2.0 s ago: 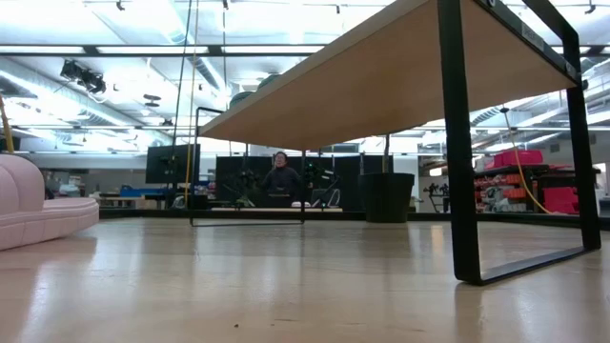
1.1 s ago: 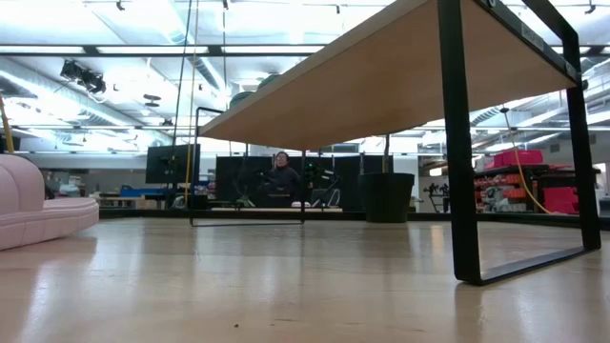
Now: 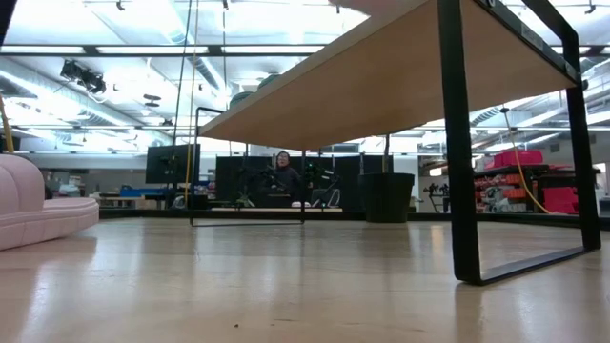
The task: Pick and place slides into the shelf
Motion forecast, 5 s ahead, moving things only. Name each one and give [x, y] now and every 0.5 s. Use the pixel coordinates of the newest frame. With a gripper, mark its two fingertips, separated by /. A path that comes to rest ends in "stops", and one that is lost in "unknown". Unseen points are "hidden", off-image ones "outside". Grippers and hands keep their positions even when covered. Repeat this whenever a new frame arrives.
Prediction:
pink slide sandal: [396, 0] [372, 0] [381, 0] [371, 0] [366, 0] [357, 3] [356, 3] [361, 1] [365, 0] stops

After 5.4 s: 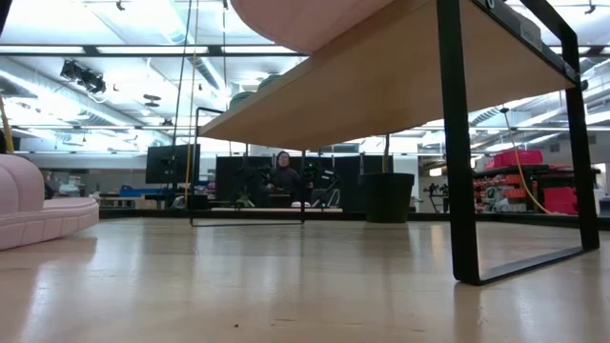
robot's left gripper: outside outside outside outside outside outside outside outside [25, 92]/[19, 69] outside outside
robot's right gripper: outside outside outside outside outside outside/[487, 1] outside/[483, 4] outside/[474, 7] outside/[469, 6] stops

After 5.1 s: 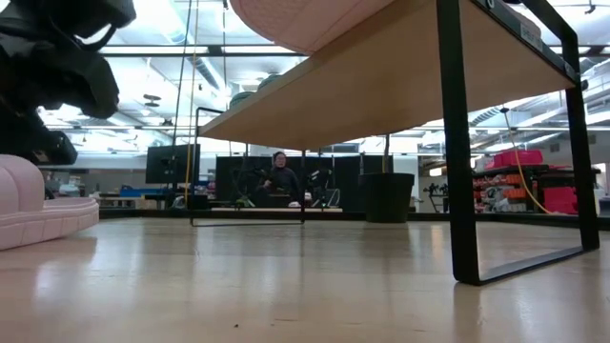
pink slide sandal: [17, 207] [15, 182] [20, 116] [72, 26] [178, 3] [255, 1] [247, 7] [254, 19] [260, 27] [265, 33] [267, 34]

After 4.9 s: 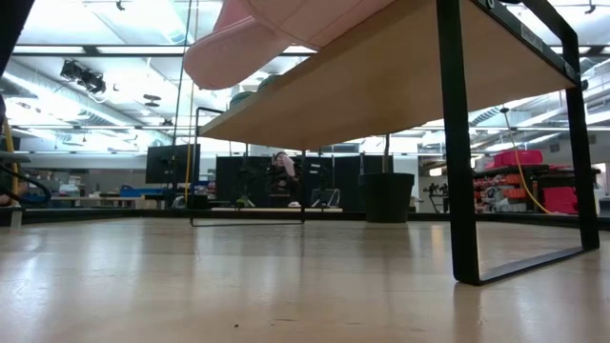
pink slide sandal: [265, 33] [276, 35] [280, 34] [283, 41] stops
robot's left gripper: outside outside outside outside [337, 22]/[330, 23] [340, 54]/[337, 52] [353, 50]/[351, 48] [336, 57]/[335, 56] [340, 60]/[340, 59] [352, 55]/[352, 53] [357, 52]/[357, 49]

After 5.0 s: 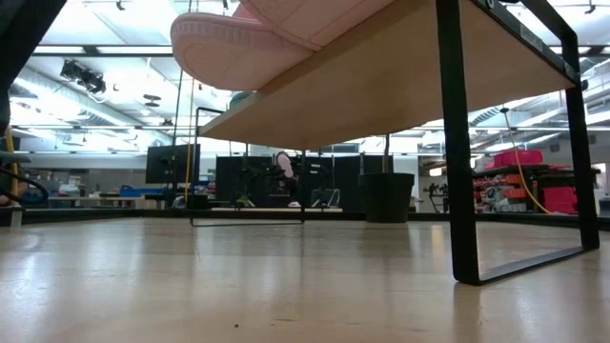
robot's left gripper: [357, 52]/[357, 49] [358, 50]/[358, 48] [363, 51]/[363, 50] [375, 61]/[375, 61] [381, 62]/[381, 61] outside outside outside outside outside outside
robot's right gripper: outside/[465, 0] outside outside outside/[466, 0] outside/[467, 0] outside outside outside outside outside outside

